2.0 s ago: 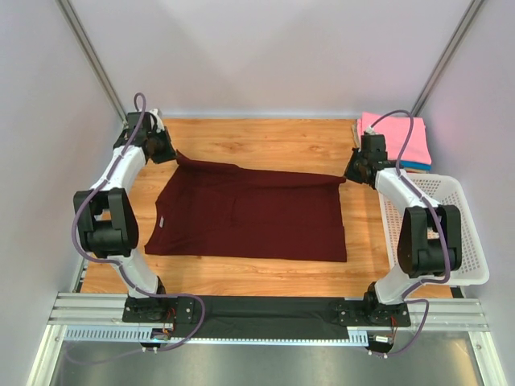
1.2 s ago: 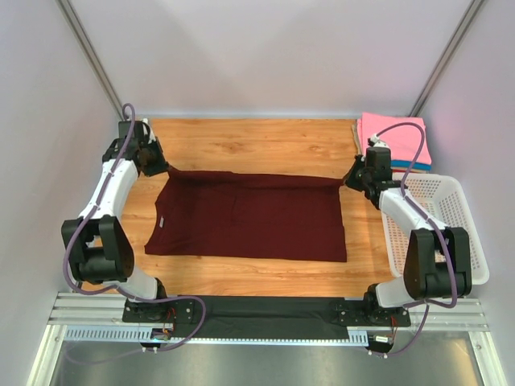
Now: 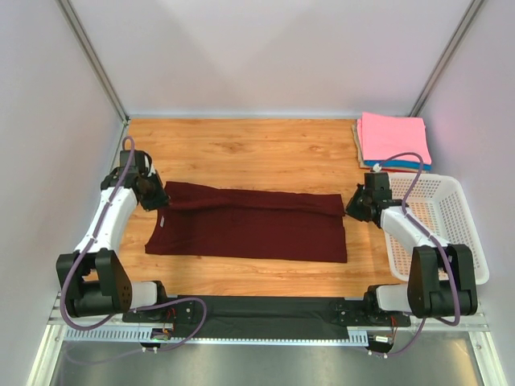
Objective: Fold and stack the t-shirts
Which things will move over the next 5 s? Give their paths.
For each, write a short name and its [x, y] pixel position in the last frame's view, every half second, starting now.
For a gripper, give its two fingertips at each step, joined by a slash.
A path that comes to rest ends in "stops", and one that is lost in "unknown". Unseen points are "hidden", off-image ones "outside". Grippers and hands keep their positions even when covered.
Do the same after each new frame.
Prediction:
robot's left gripper: [168, 205]/[168, 205] [169, 211]/[169, 211] [162, 213]/[168, 209] [180, 213]/[186, 209] [167, 218]/[173, 214] [178, 197]/[183, 193] [168, 206]/[173, 202] [190, 188]/[200, 185] [203, 192]/[213, 191] [204, 193]/[212, 192] [205, 196]/[213, 195]
robot's right gripper: [346, 211]/[346, 211] [345, 217]/[345, 217] [344, 207]/[349, 211] [331, 215]/[336, 217] [332, 210]/[336, 212] [330, 198]/[334, 200] [333, 190]/[338, 193] [325, 176]/[332, 180] [324, 180]/[332, 184] [322, 183]/[331, 187] [322, 185]/[331, 189]

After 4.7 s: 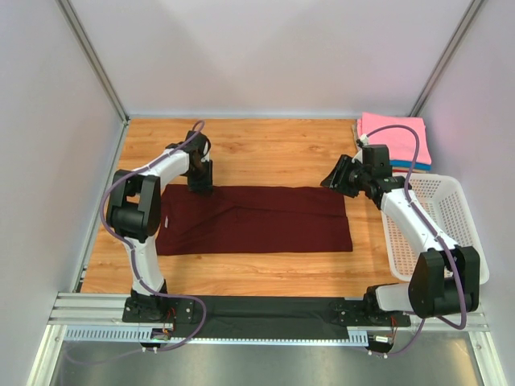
robot's left gripper: [204, 194]/[212, 193] [201, 198]/[210, 196] [205, 192]/[214, 190] [209, 196]/[214, 195] [213, 197]/[213, 197] [215, 195]/[215, 195] [219, 217]/[219, 217] [213, 213]/[223, 212] [169, 219]/[176, 213] [167, 216]/[175, 209] [164, 221]/[171, 215]
robot's right gripper: [322, 183]/[331, 187] [322, 185]/[331, 189] [322, 185]/[331, 189] [322, 185]/[331, 189] [322, 185]/[331, 189] [322, 185]/[331, 189] [322, 186]/[332, 189] [307, 190]/[317, 194] [238, 202]/[242, 202] [210, 210]/[214, 210] [214, 226]/[218, 225]

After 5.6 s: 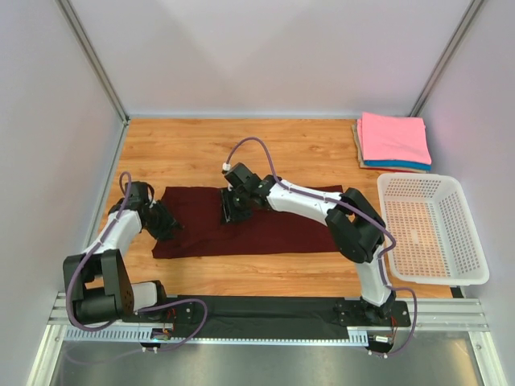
robot's left gripper: [174, 235]/[181, 228] [178, 241]/[185, 234] [183, 239]/[186, 237] [182, 232]/[182, 232] [179, 232]/[179, 232] [183, 240]/[183, 240] [174, 251]/[174, 251] [180, 219]/[187, 215] [190, 210]/[196, 207] stops
robot's right gripper: [223, 223]/[230, 222] [231, 229]/[239, 228] [232, 230]/[237, 230] [234, 231]/[234, 231] [232, 226]/[232, 226] [236, 230]/[236, 230] [236, 232]/[239, 232] [297, 207]/[301, 209] [331, 209]/[337, 213] stops

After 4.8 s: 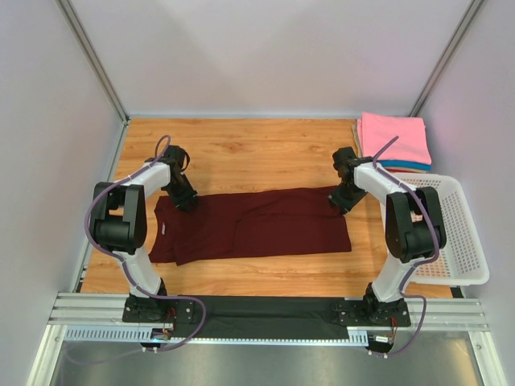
maroon t-shirt: [249, 225] [249, 225] [249, 224] [249, 224] [248, 224] [249, 223] [254, 215] [257, 206] [257, 206] [250, 193] [249, 190]
robot's left gripper: [190, 210]/[196, 207] [190, 210]/[196, 207] [189, 209]/[195, 206] [187, 209]/[193, 205] [188, 205]/[195, 202] [173, 204]/[180, 199] [181, 183]/[188, 179] [194, 141]/[201, 136] [191, 202]/[197, 198] [188, 168]/[195, 165] [187, 164]/[194, 159]
robot's right gripper: [335, 209]/[340, 214] [336, 211]/[341, 215] [343, 212]/[343, 212] [340, 214]/[340, 214] [337, 200]/[340, 202] [324, 199]/[327, 200] [333, 201]/[337, 203] [331, 190]/[338, 194] [323, 203]/[329, 206] [323, 202]/[330, 205] [316, 229]/[323, 231]

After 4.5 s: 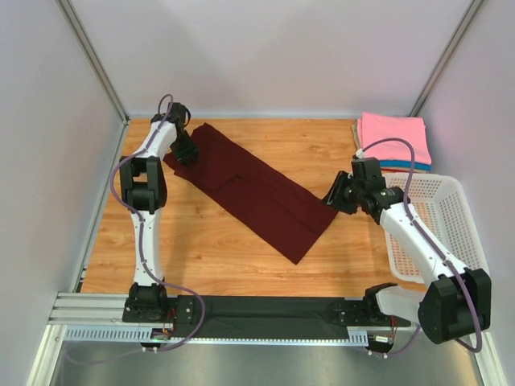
maroon t-shirt: [249, 192] [249, 190] [249, 190] [249, 190] [241, 208] [239, 211] [239, 211] [239, 211] [240, 211] [239, 210] [235, 201]
robot's left gripper: [189, 164]/[195, 161] [188, 164]/[196, 159] [271, 222]/[271, 222] [292, 245]/[292, 245] [260, 276]/[260, 276] [232, 280]/[241, 279] [226, 287]/[237, 284] [230, 290]/[236, 287] [233, 292]/[233, 292] [233, 288]/[233, 288] [228, 261]/[228, 261]
robot's right gripper: [322, 202]/[330, 205] [317, 229]/[324, 231] [335, 233]/[337, 233] [336, 240]/[337, 240] [331, 240]/[333, 240] [312, 252]/[320, 254] [304, 265]/[312, 267] [306, 266]/[308, 266] [308, 266]/[308, 266] [308, 258]/[308, 258] [294, 229]/[294, 229]

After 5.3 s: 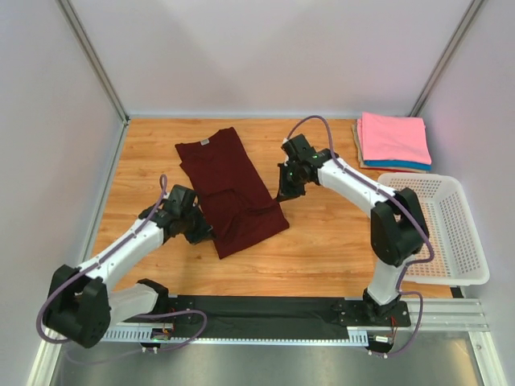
maroon t-shirt: [231, 191] [228, 186] [227, 182] [226, 180] [226, 179] [226, 179] [225, 181] [243, 198] stops
robot's left gripper: [215, 236]/[215, 236] [206, 209]/[206, 209] [199, 202]/[199, 202] [196, 200]/[196, 200] [187, 192]/[192, 188] [196, 195]/[199, 193] [189, 192]/[196, 188] [201, 244]/[209, 240] [215, 242]/[222, 239] [213, 247]/[220, 243] [203, 248]/[213, 244]
robot's right gripper: [279, 200]/[279, 200] [267, 178]/[267, 178] [265, 168]/[265, 168] [260, 165]/[260, 165] [260, 161]/[265, 161] [268, 179]/[274, 179] [274, 210]/[275, 209] [285, 241]/[286, 241] [288, 234]/[294, 234] [283, 204]/[286, 204] [286, 210]/[296, 211]

